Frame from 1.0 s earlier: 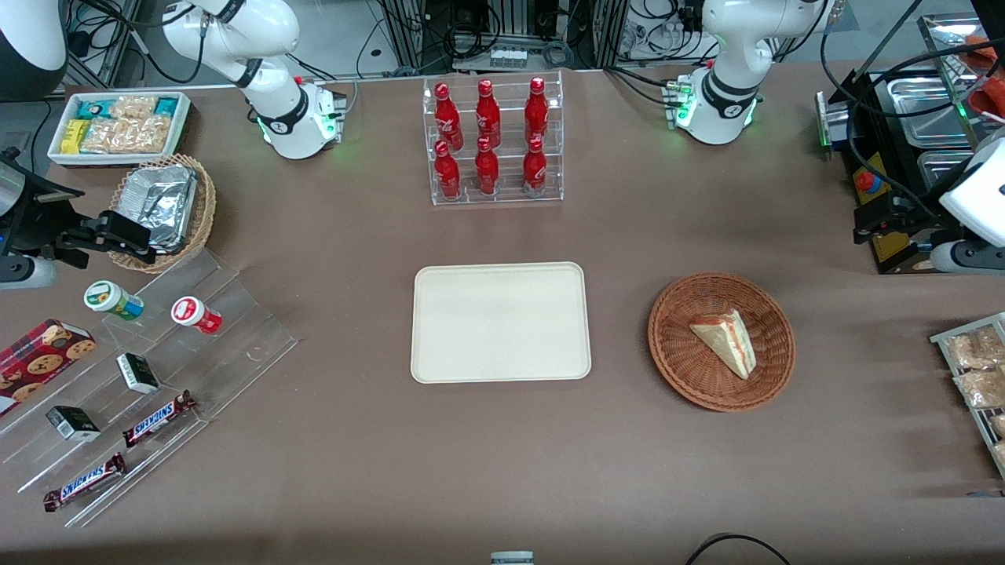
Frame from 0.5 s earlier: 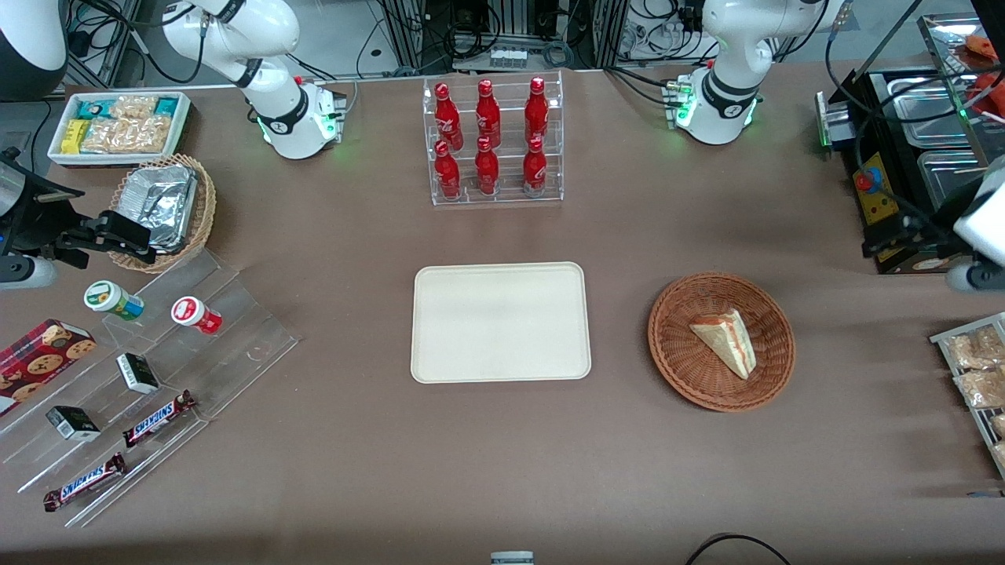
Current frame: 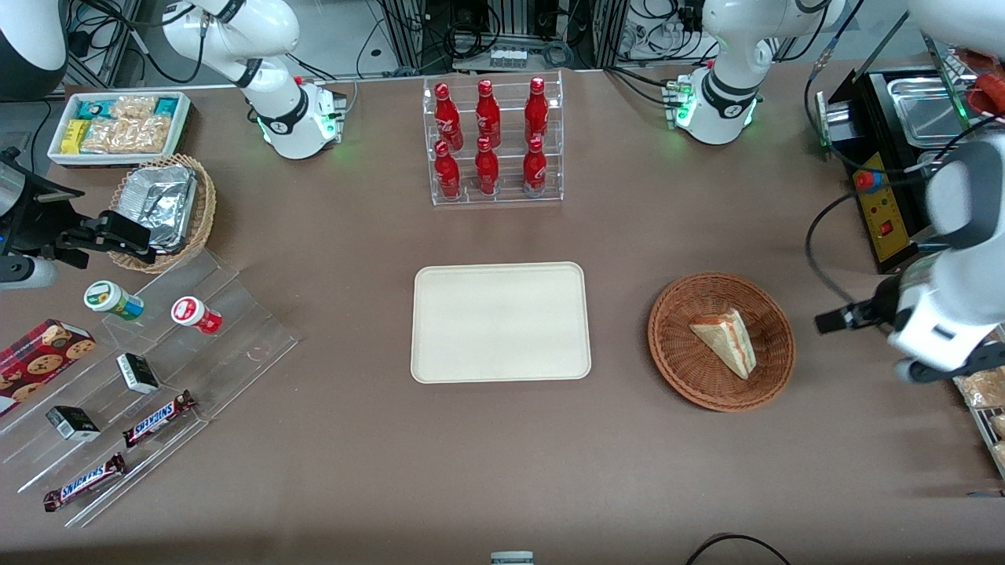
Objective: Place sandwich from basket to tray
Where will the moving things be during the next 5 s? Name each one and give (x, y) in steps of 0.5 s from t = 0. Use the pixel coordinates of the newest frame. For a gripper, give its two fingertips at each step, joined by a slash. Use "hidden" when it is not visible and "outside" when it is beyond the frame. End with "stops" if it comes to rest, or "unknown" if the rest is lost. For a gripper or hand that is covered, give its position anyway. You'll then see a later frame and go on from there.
triangular sandwich: (726, 341) (726, 341) (726, 341) (726, 341) (726, 341) (727, 341) (729, 342) (707, 338) (634, 332) (561, 327) (532, 324)
gripper: (823, 323)/(878, 309) (770, 353)/(812, 328) (745, 360)/(779, 332) (732, 353)/(764, 326) (717, 351)/(749, 324) (713, 343)/(743, 318) (723, 336)/(734, 327) (714, 327)/(721, 322) (629, 307)/(636, 304) (549, 306)/(556, 306) (530, 306)/(537, 306)

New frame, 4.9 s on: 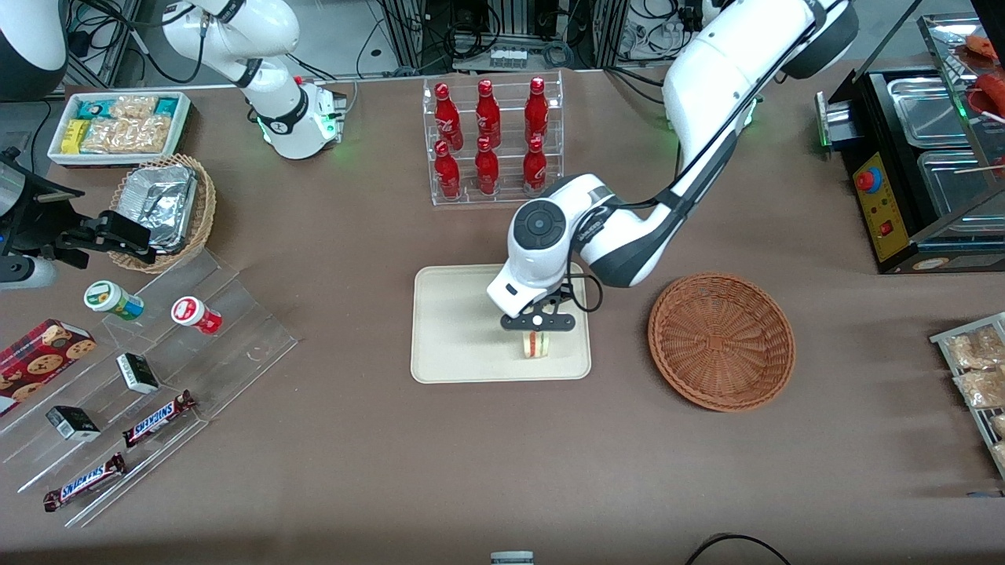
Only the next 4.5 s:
gripper: (533, 306)/(540, 306) (526, 305)/(533, 305) (518, 306)/(539, 306) (529, 316)/(579, 313) (613, 309)/(668, 294) (695, 293)/(756, 282) (758, 285)/(821, 276) (826, 255)/(893, 249) (849, 237)/(916, 231) (849, 223)/(914, 218)

